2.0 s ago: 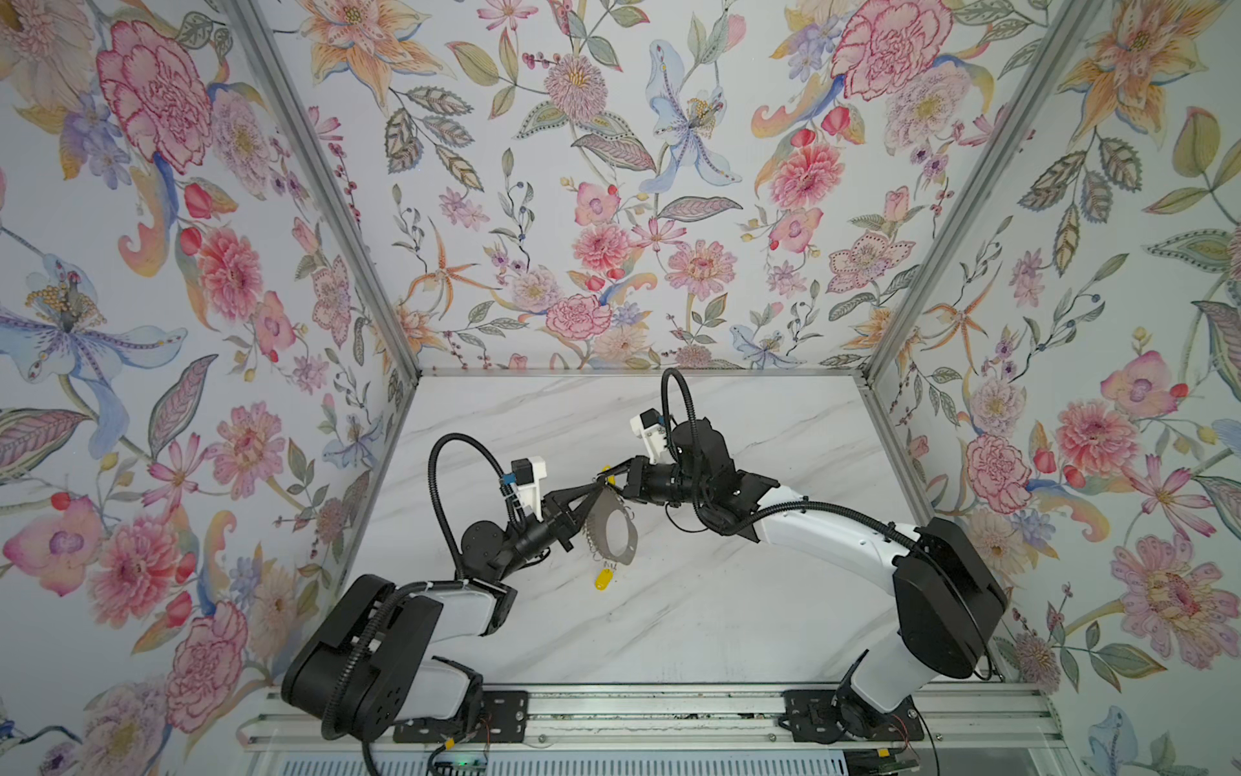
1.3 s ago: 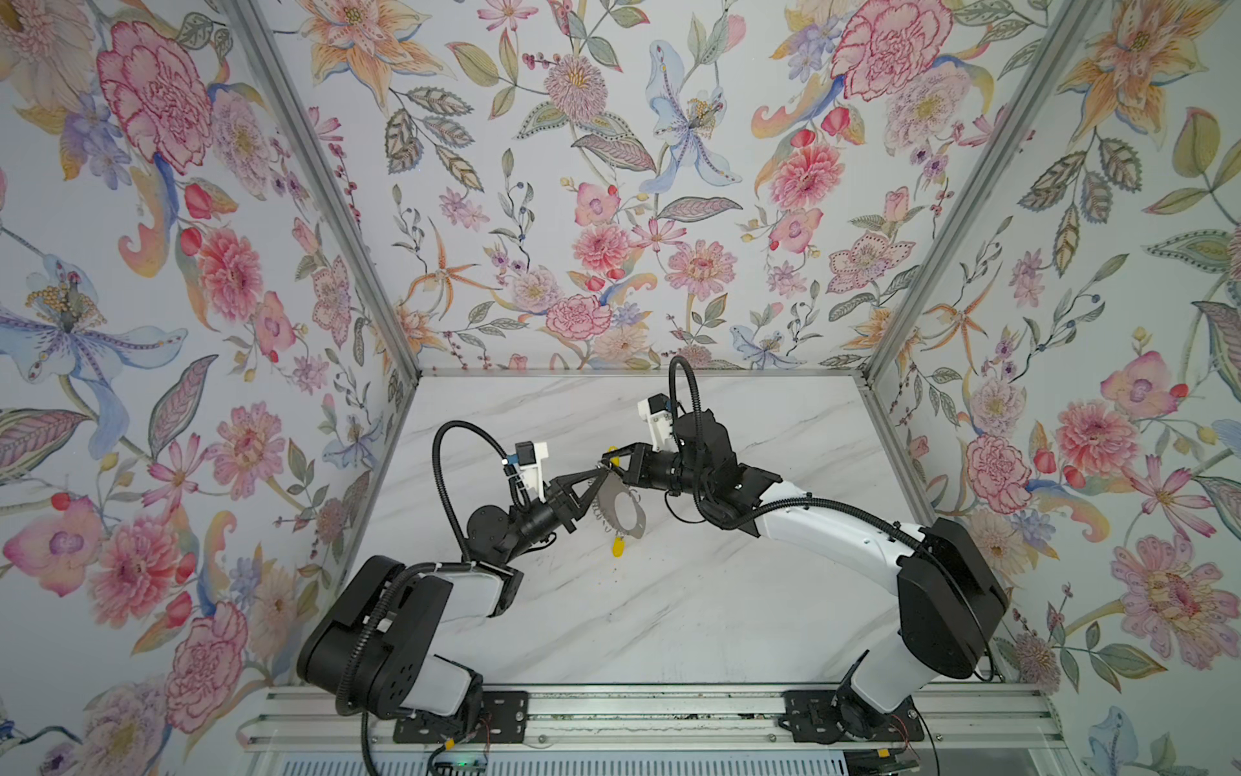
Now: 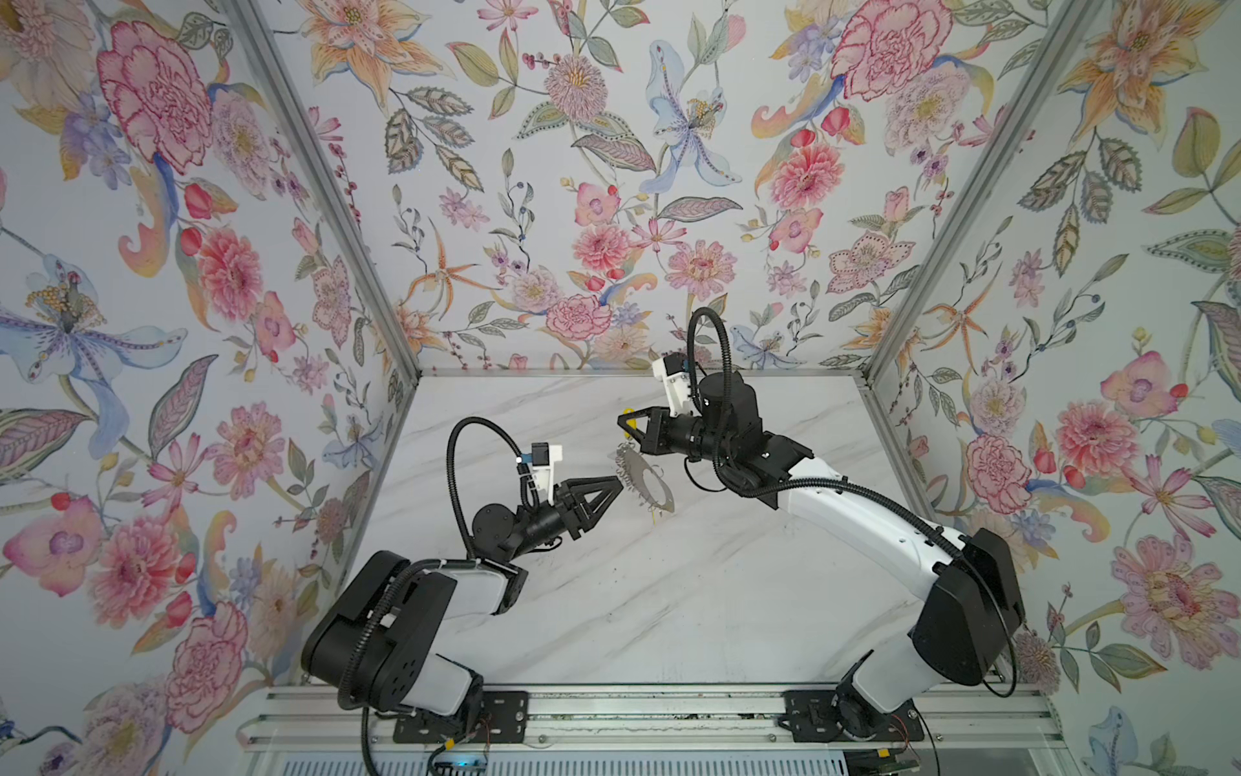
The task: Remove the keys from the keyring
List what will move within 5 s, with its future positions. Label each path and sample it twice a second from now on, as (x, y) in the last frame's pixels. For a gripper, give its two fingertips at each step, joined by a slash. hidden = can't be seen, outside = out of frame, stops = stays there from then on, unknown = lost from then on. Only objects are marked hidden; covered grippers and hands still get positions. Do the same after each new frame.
grey metal keyring plate with tagged keys: (644, 479) (616, 489) (620, 468) (620, 471) (620, 474) (620, 477) (623, 495) (627, 502) (640, 498) stops
robot's left gripper: (618, 481)/(621, 486) (612, 463)/(618, 474) (613, 459)/(623, 470) (614, 448)/(626, 460) (606, 447)/(620, 461) (597, 437)/(615, 455) (601, 432)/(619, 451) (617, 445)/(629, 461) (623, 448)/(632, 462) stops

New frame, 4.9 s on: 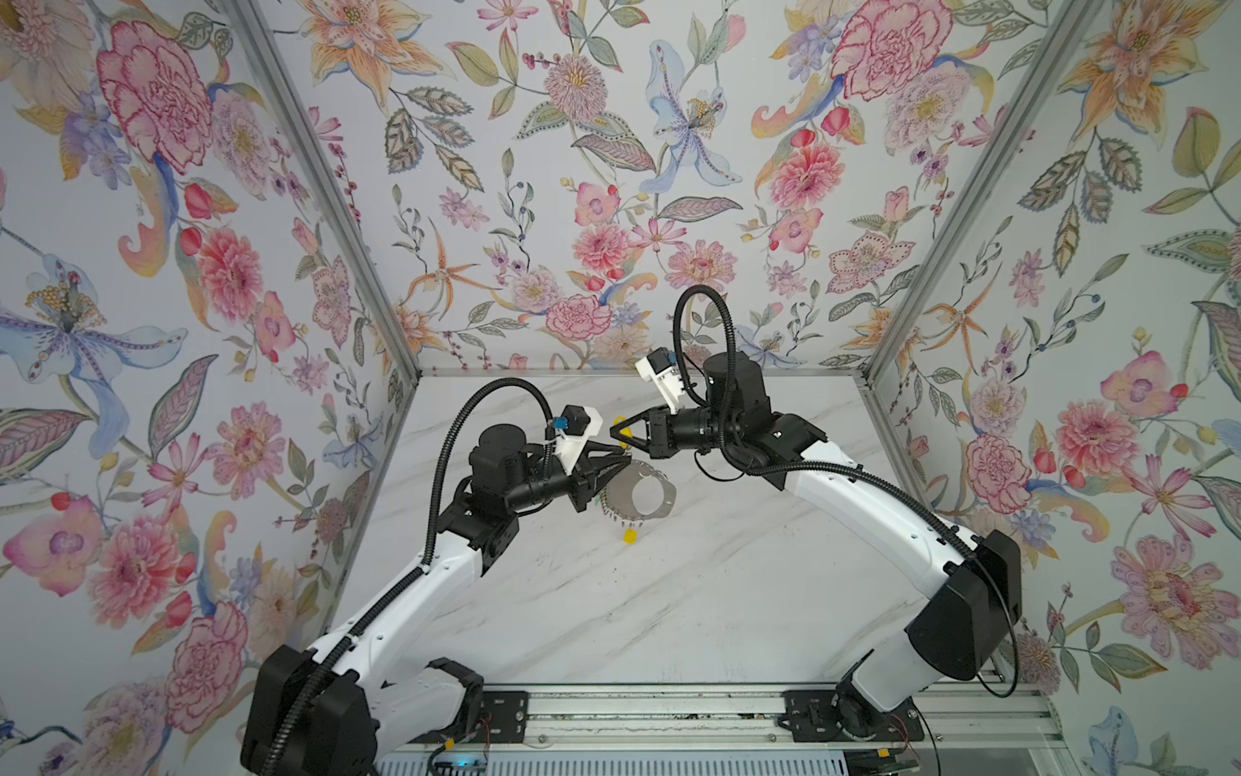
grey metal keyring plate with tagged keys: (638, 495) (640, 485) (629, 494) (630, 490) (628, 502) (623, 501) (609, 502) (617, 479) (620, 458) (633, 445) (642, 448)
key with yellow tag: (624, 433) (632, 425) (632, 427) (627, 428) (627, 433) (637, 438) (621, 442) (620, 424) (627, 399) (639, 385) (648, 385)
robot's left gripper: (625, 452)/(631, 461) (627, 457)/(629, 461) (620, 450)/(630, 464) (618, 448)/(628, 462) (623, 456)/(624, 457) (626, 457)/(626, 457) (604, 454)/(605, 454) (603, 433)/(603, 434) (613, 404)/(613, 404) (629, 392)/(629, 392) (634, 398)/(634, 398)
robot's right gripper: (611, 432)/(612, 432) (618, 420)/(619, 420) (618, 421)/(618, 421) (613, 426)/(613, 426) (611, 429)/(611, 429) (633, 435)/(633, 435) (611, 440)/(612, 440) (608, 424)/(608, 423) (612, 399)/(613, 399) (627, 381)/(627, 381) (635, 386)/(635, 386)

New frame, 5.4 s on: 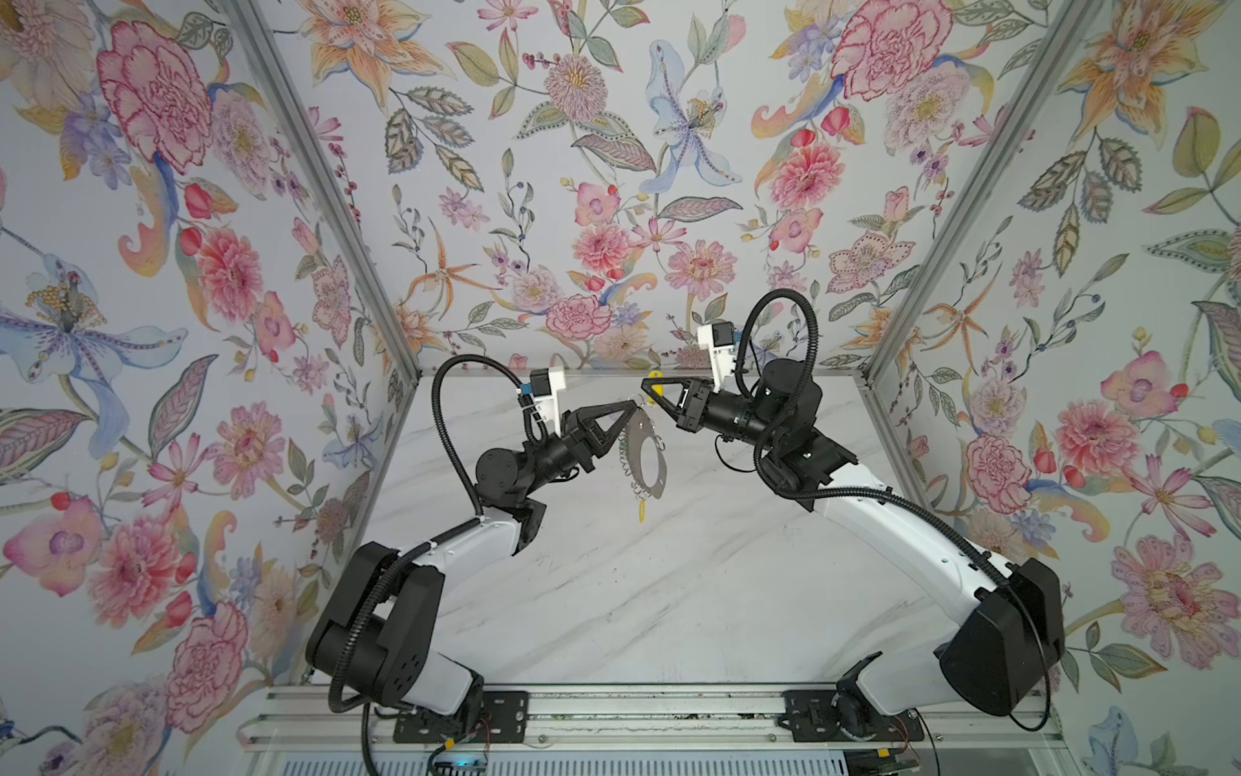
grey metal keyring plate with tagged keys: (642, 454) (638, 458) (638, 460) (639, 461) (630, 457) (628, 452) (626, 449) (626, 442) (622, 434) (622, 440) (623, 455)

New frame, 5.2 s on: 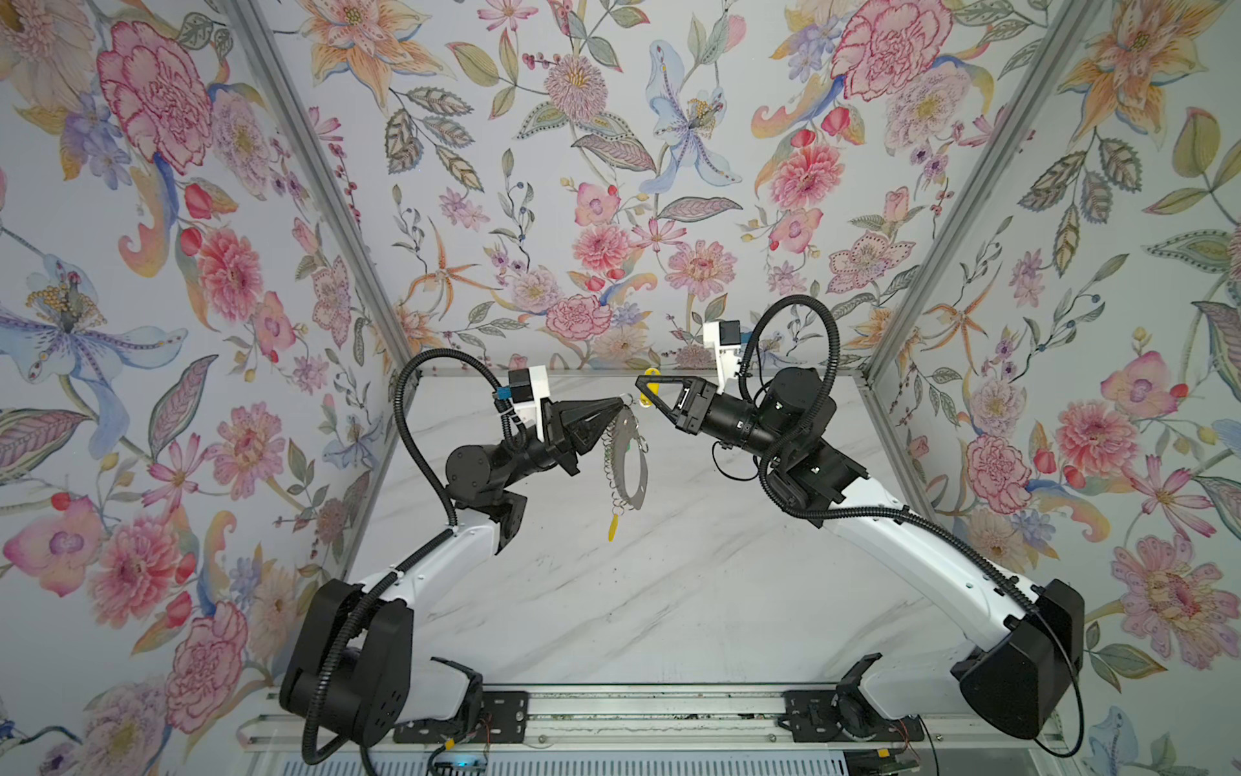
grey metal keyring plate with tagged keys: (624, 462) (628, 466) (635, 469) (638, 467) (640, 459) (646, 452) (646, 449) (644, 452) (638, 460) stops
key with yellow tag: (648, 384) (654, 394) (658, 402) (660, 397) (658, 386) (650, 374) (635, 376) (626, 382) (617, 415) stops
robot's left gripper: (617, 401)/(618, 401) (622, 412)/(622, 413) (630, 422)/(631, 423) (630, 423)/(631, 424) (641, 412)/(641, 413) (647, 407)/(648, 408) (643, 401)/(643, 402) (640, 403)/(641, 404) (639, 412)/(640, 413) stops
robot's right gripper: (640, 379)/(641, 379) (646, 386)/(646, 386) (651, 392)/(651, 392) (652, 391)/(652, 391) (654, 377)/(655, 377) (636, 371)/(637, 371) (620, 374)/(620, 373) (612, 382)/(613, 382) (593, 386)/(604, 378) (650, 371)/(662, 364) (652, 400)/(658, 391)

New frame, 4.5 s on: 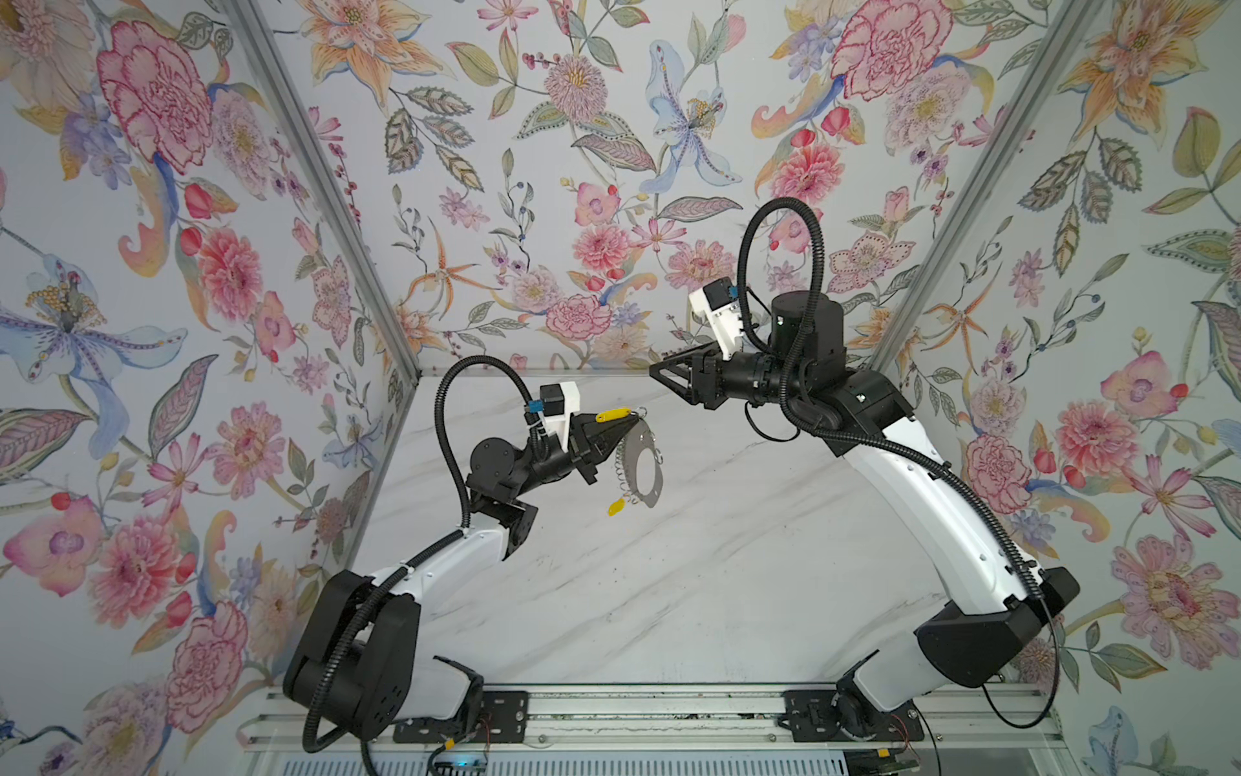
grey metal keyring plate with tagged keys: (638, 462) (641, 463) (632, 466) (633, 461) (640, 460) (633, 461) (635, 459) (640, 464) (640, 473) (634, 479) (628, 485)
key with yellow tag: (615, 413) (613, 411) (615, 408) (615, 404) (615, 405) (618, 404) (622, 404) (632, 419) (636, 433) stops
robot's left gripper: (635, 416)/(636, 417) (637, 419)/(637, 420) (637, 416)/(637, 417) (636, 415)/(636, 415) (636, 415)/(636, 416) (636, 415)/(636, 415) (636, 413)/(636, 414) (609, 406)/(616, 422) (610, 414)/(623, 436) (604, 414)/(621, 438) (622, 416)/(633, 433)
robot's right gripper: (650, 371)/(663, 364) (652, 400)/(658, 391) (639, 422)/(643, 414) (649, 415)/(655, 406) (643, 414)/(649, 406) (637, 417)/(640, 412) (639, 413)/(639, 413) (649, 419)/(649, 419) (640, 431)/(641, 431) stops

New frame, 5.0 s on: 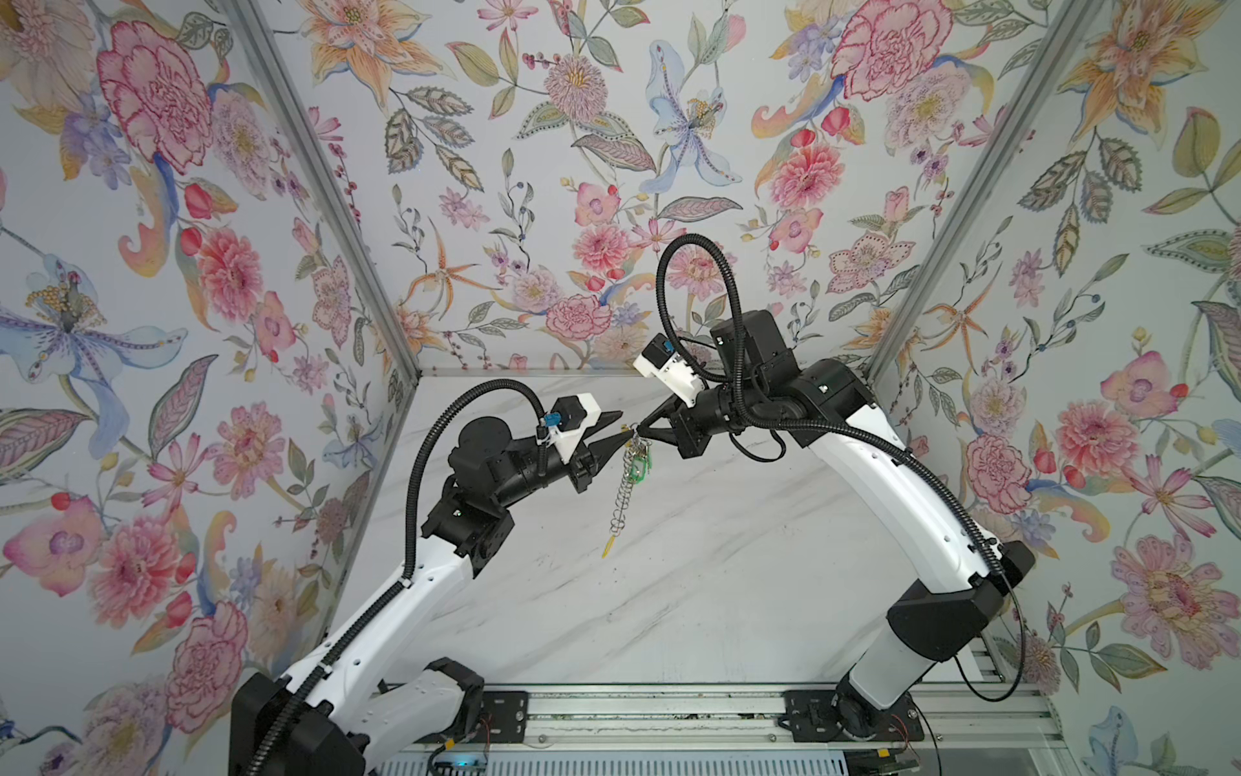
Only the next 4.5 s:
grey metal keyring plate with tagged keys: (628, 485) (634, 474) (633, 479) (634, 474) (631, 464) (640, 453) (639, 442) (631, 427) (640, 426) (663, 435)
robot's left gripper: (622, 416)/(633, 433) (627, 427)/(628, 428) (628, 427)/(629, 428) (630, 425)/(631, 426) (632, 422)/(633, 423) (629, 414)/(630, 415) (627, 412)/(628, 413) (633, 417)/(634, 418) (632, 421)/(632, 422) (598, 438)/(599, 438)
robot's right gripper: (638, 431)/(639, 431) (637, 432)/(638, 431) (640, 429)/(640, 429) (643, 422)/(643, 421) (638, 418)/(638, 417) (634, 407)/(634, 407) (632, 403)/(632, 403) (627, 388)/(628, 388) (642, 386)/(643, 386) (727, 411)/(727, 411)

